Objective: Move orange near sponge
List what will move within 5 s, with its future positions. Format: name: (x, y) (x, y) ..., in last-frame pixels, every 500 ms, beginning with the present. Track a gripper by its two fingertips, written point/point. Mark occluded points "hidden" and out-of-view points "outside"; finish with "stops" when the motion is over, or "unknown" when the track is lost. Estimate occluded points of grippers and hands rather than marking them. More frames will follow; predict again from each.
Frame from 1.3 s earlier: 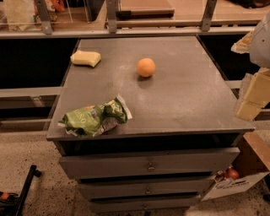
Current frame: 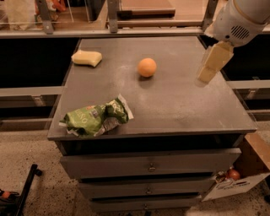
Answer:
robot gripper: (200, 84)/(205, 33) (188, 76)/(196, 27) (176, 73)/(190, 28) (160, 76)/(176, 34) (148, 77)/(164, 38) (143, 78)/(160, 41) (139, 80)/(157, 45) (136, 81)/(153, 50) (135, 78)/(148, 56) (135, 76)/(143, 61) (134, 74)/(140, 62)

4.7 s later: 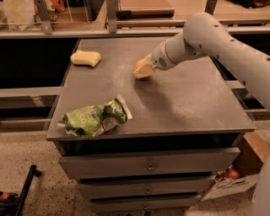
orange: (143, 69) (142, 67) (140, 65) (136, 58) (132, 54) (127, 52) (121, 53) (114, 55) (110, 57) (107, 58) (105, 60)
robot gripper: (135, 75)/(141, 63) (133, 73)/(139, 61) (131, 71)/(137, 59) (128, 65)/(134, 53) (124, 61)/(130, 49) (120, 58)/(125, 47) (113, 59)/(119, 48) (106, 62)/(112, 50) (101, 63)/(108, 52) (98, 64)/(105, 53) (96, 69)/(107, 50)

